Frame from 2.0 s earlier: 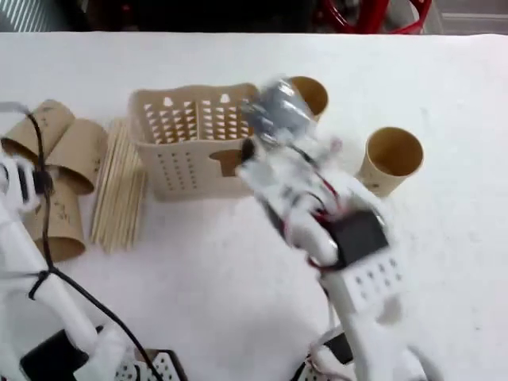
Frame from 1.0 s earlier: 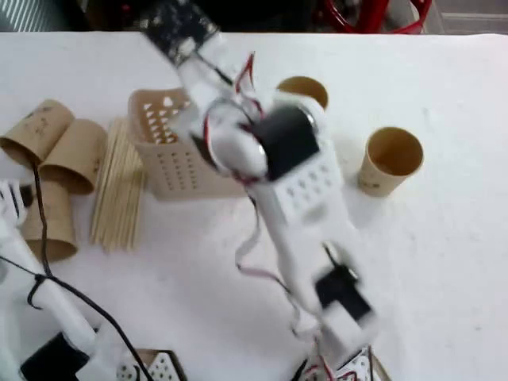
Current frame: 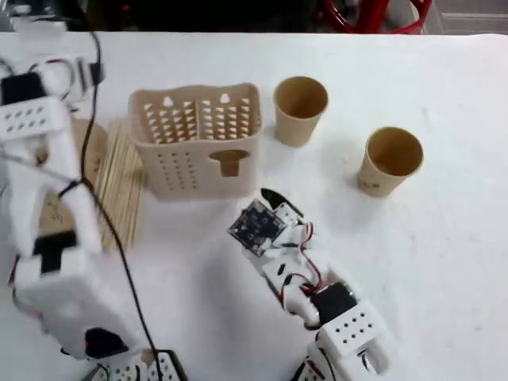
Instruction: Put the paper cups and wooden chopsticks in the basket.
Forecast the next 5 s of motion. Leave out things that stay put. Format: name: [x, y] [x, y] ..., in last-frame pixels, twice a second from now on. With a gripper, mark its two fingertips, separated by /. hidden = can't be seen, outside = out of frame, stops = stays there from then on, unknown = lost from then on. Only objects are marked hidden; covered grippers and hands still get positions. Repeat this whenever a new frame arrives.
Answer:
beige plastic basket: [197, 141] [196, 142] [196, 142] [195, 145] [193, 153] [193, 158] [196, 160] [198, 158] [200, 154] stops
left gripper: [103, 73]/[57, 86] [114, 101]/[76, 108] [125, 128]/[96, 130] [134, 147]/[108, 145] [138, 152]/[109, 151] [143, 163]/[107, 161] [147, 188]/[101, 179] [157, 215]/[110, 204] [171, 231]/[124, 224] [158, 216]/[107, 213] [146, 202]/[90, 201]
right gripper: [261, 189]/[251, 205] [251, 170]/[249, 180] [242, 151]/[247, 155] [235, 137]/[246, 137] [234, 132]/[245, 132] [241, 139]/[252, 137] [256, 166]/[266, 161] [250, 168]/[261, 163] [251, 155]/[265, 152] [306, 170]/[326, 169] [362, 185]/[388, 185]

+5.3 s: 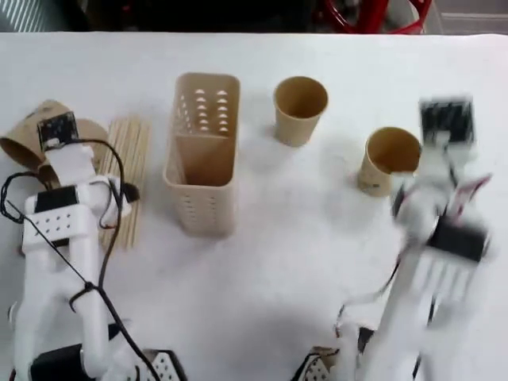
brown paper cup: [390, 161] [390, 161] [396, 158] [413, 143] [325, 117] [224, 100] [207, 104] stops
right gripper: [395, 194]/[425, 194] [404, 154]/[433, 153] [402, 157]/[425, 158] [427, 145]/[438, 147] [348, 120]/[360, 118] [247, 100]/[259, 95] [226, 102]/[241, 96] [231, 108]/[255, 98] [275, 112]/[304, 104] [315, 109]/[342, 106] [302, 113]/[325, 110]

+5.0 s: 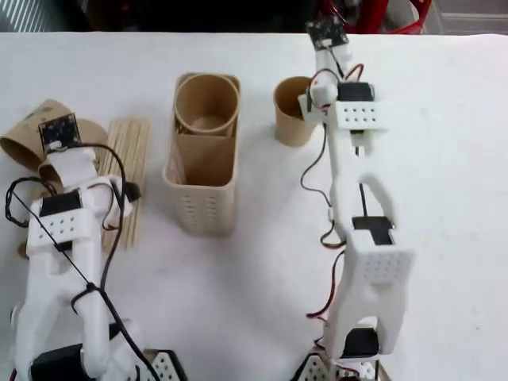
brown paper cup: [300, 110] [299, 119] [314, 119] [279, 115] [232, 109] [212, 102] [201, 97] [204, 100] stops
left gripper: [141, 192]/[81, 195] [141, 194]/[81, 197] [141, 194]/[81, 197] [141, 194]/[81, 197] [141, 194]/[81, 197] [141, 194]/[81, 197] [139, 195]/[80, 198] [133, 203]/[73, 202] [127, 211]/[66, 207] [91, 234]/[29, 231] [90, 230]/[29, 229]
right gripper: [302, 113]/[325, 110] [306, 125]/[319, 124] [330, 115]/[343, 113] [296, 108]/[308, 105] [246, 103]/[258, 97] [227, 106]/[242, 98] [224, 119]/[243, 110] [259, 166]/[279, 154] [293, 213]/[314, 199] [297, 239]/[311, 226] [294, 244]/[307, 232]

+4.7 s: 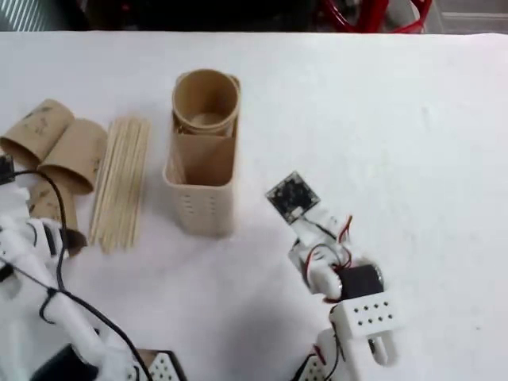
brown paper cup: [49, 220] [54, 211] [42, 203] [33, 199] [26, 205] [24, 214] [21, 213] [11, 217] [0, 222] hidden [113, 77]
left gripper: [86, 241]/[22, 238] [93, 222]/[33, 222] [84, 225]/[40, 224] [67, 223]/[27, 222] [34, 216]/[3, 217] [47, 240]/[0, 237] [61, 250]/[11, 242] [48, 245]/[13, 240] [28, 238]/[11, 238] [0, 218]/[0, 221] [88, 139]/[77, 134]
right gripper: [295, 244]/[308, 232] [294, 244]/[306, 232] [294, 246]/[306, 235] [294, 247]/[306, 236] [294, 247]/[306, 236] [294, 247]/[306, 236] [294, 248]/[306, 237] [294, 248]/[306, 237] [294, 248]/[306, 237] [294, 248]/[306, 237] [319, 229]/[332, 222]

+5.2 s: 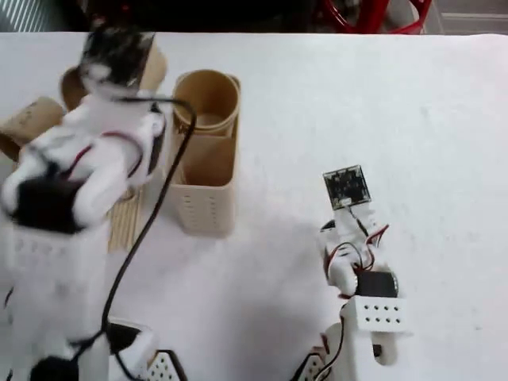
brown paper cup: [113, 77] [163, 68] [178, 91] [196, 94] [204, 98] stops
left gripper: [123, 107]/[107, 99] [173, 94]/[159, 83] [185, 117]/[171, 105] [209, 132]/[173, 105] [201, 120]/[156, 97] [197, 116]/[149, 98] [137, 128]/[82, 117] [102, 165]/[46, 158] [109, 203]/[58, 196] [103, 190]/[56, 182] [105, 164]/[60, 161]

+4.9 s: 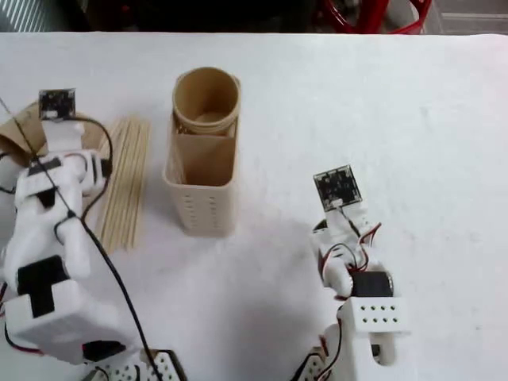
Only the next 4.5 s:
brown paper cup: [68, 149] [54, 127] [40, 105] [26, 83] [115, 76] [169, 74] [170, 80] [171, 86] [182, 95] [191, 89]
brown paper cup: [29, 131] hidden hidden hidden hidden [11, 122] stops
left gripper: [109, 168]/[62, 165] [89, 149]/[52, 146] [69, 129]/[43, 126] [49, 110]/[33, 107] [128, 105]/[113, 96] [175, 103]/[161, 91] [177, 108]/[163, 95] [179, 113]/[165, 100] [191, 119]/[177, 106] [202, 104]/[187, 91]
right gripper: [321, 222]/[336, 216] [321, 223]/[335, 216] [320, 223]/[335, 216] [320, 223]/[334, 217] [326, 218]/[339, 212] stops

